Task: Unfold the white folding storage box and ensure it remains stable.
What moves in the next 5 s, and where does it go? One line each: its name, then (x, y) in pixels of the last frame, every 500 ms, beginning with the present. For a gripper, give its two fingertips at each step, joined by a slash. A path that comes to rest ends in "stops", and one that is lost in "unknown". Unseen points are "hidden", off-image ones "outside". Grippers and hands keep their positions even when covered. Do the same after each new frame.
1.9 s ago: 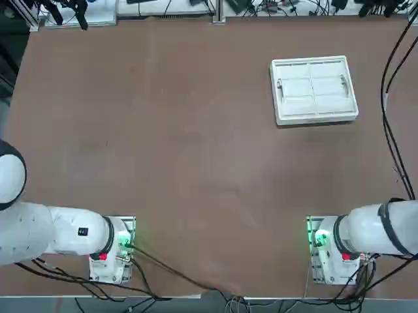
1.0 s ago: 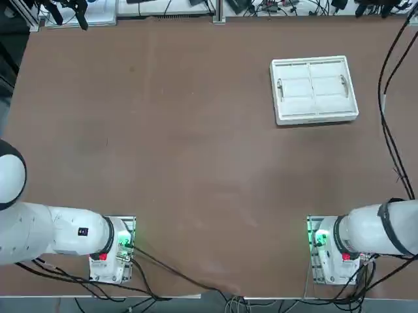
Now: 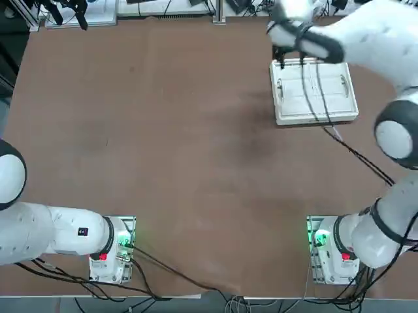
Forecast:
white folding storage box: (314, 90) (314, 90) (314, 90) (314, 90) (314, 90) (314, 90) (314, 90) (314, 90) (315, 89) (317, 86) (319, 81)
right gripper: (282, 69)/(302, 66) (276, 78)/(293, 74) (273, 84)/(287, 81) (274, 88)/(285, 86) (275, 90)/(282, 89) (275, 90)/(281, 90) (276, 91)/(280, 90) (276, 91)/(280, 90) (277, 90)/(281, 89) (278, 88)/(282, 87) (280, 80)/(284, 79)

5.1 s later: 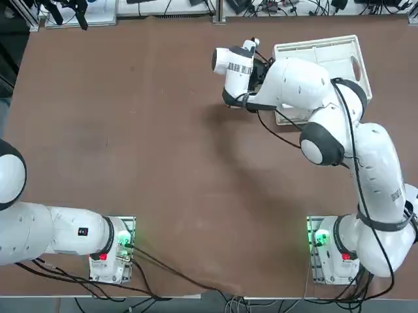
white folding storage box: (320, 80) (321, 78) (323, 75) (324, 73) (325, 73) (325, 72) (325, 70) (326, 74) stops
right gripper: (281, 78)/(285, 77) (282, 72)/(286, 71) (283, 67)/(287, 66) (284, 64)/(288, 63) (285, 63)/(289, 63) (284, 63)/(288, 62) (283, 62)/(288, 61) (283, 63)/(289, 61) (282, 63)/(290, 57) (284, 59)/(293, 53) (291, 61)/(298, 57)

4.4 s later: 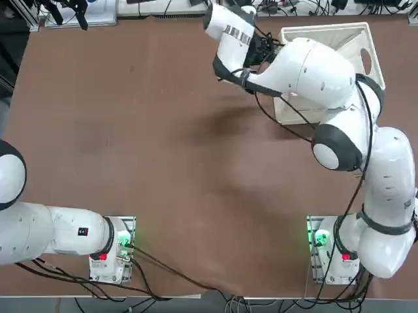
right gripper: (282, 59)/(292, 52) (289, 60)/(296, 56) (296, 62)/(301, 59) (302, 64)/(306, 63) (297, 70)/(299, 68) (291, 77)/(292, 73) (291, 74)/(290, 68) (291, 76)/(291, 72) (308, 87)/(311, 87) (327, 88)/(331, 87) (348, 82)/(351, 80)

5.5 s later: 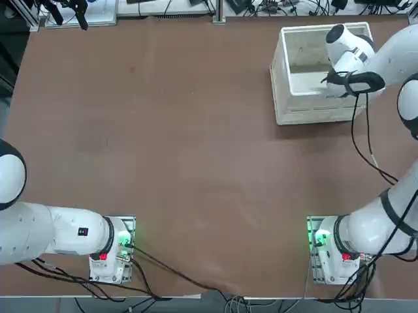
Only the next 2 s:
right gripper: (361, 85)/(364, 82) (351, 83)/(354, 81) (345, 77)/(350, 75) (349, 55)/(362, 54) (354, 33)/(373, 33)

